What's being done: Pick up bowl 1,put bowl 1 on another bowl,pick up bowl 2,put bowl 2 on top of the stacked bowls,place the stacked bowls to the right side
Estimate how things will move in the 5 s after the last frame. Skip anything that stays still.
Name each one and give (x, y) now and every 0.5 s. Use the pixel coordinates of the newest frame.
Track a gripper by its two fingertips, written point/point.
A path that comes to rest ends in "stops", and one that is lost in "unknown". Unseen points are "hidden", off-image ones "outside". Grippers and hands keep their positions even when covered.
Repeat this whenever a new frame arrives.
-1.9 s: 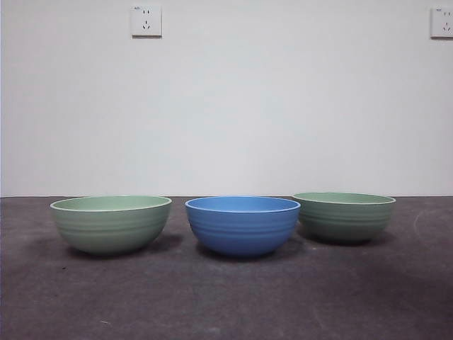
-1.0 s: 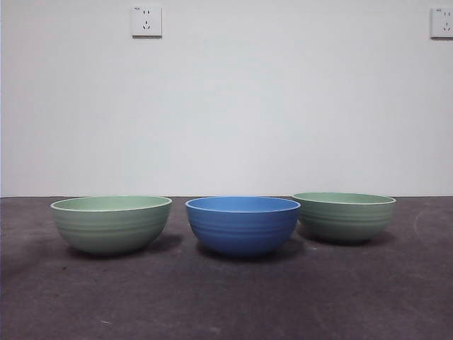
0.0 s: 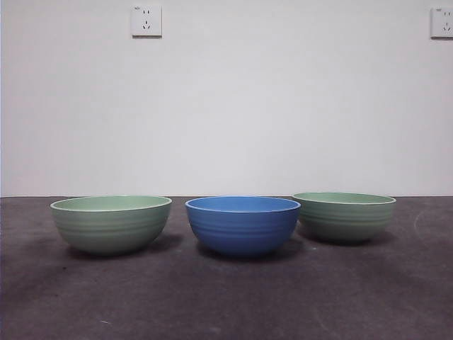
green bowl: (344, 217) (344, 217) (344, 217) (341, 203) (328, 140) (275, 151) (243, 195) (242, 208) stops
left gripper: outside outside outside outside outside outside outside outside (16, 184)/(69, 170) (48, 213)/(78, 209) (60, 213)/(66, 211)
right gripper: outside (367, 163)/(435, 193) (371, 194)/(420, 216) (379, 192)/(394, 200) (370, 136)/(378, 140) (318, 146)/(324, 148) (278, 183)/(296, 188) (295, 106)/(326, 118) (317, 25)/(352, 41) outside outside

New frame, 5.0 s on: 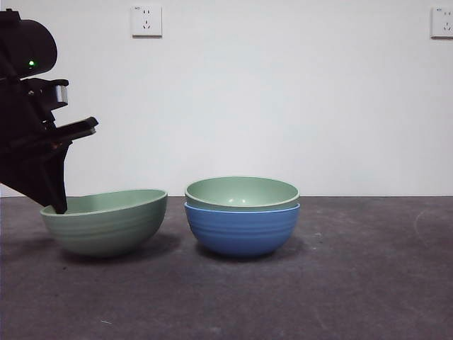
green bowl: (242, 208) (242, 208) (241, 209) (241, 209) (241, 209) (241, 209) (240, 205) (288, 170) (357, 189) (357, 198) (357, 200)
green bowl: (105, 223) (188, 157) (232, 168) (240, 193) (241, 194) (241, 194) (240, 188) (289, 155) (357, 176) (357, 187) (357, 188)
blue bowl: (243, 226) (243, 226) (241, 226) (242, 226) (242, 226) (242, 226) (240, 222) (288, 187) (357, 205) (356, 213) (356, 215)
left gripper: (57, 215)/(62, 214) (141, 147)/(147, 146) (184, 157)/(190, 156) (177, 160)/(206, 153) (134, 38)/(178, 16) outside outside outside outside outside outside
right gripper: outside outside outside outside (314, 57)/(383, 86) (282, 168)/(326, 190) (273, 205)/(296, 216) (318, 171)/(333, 178) (387, 192)/(402, 200) (384, 203)/(408, 216) (395, 157)/(426, 167)

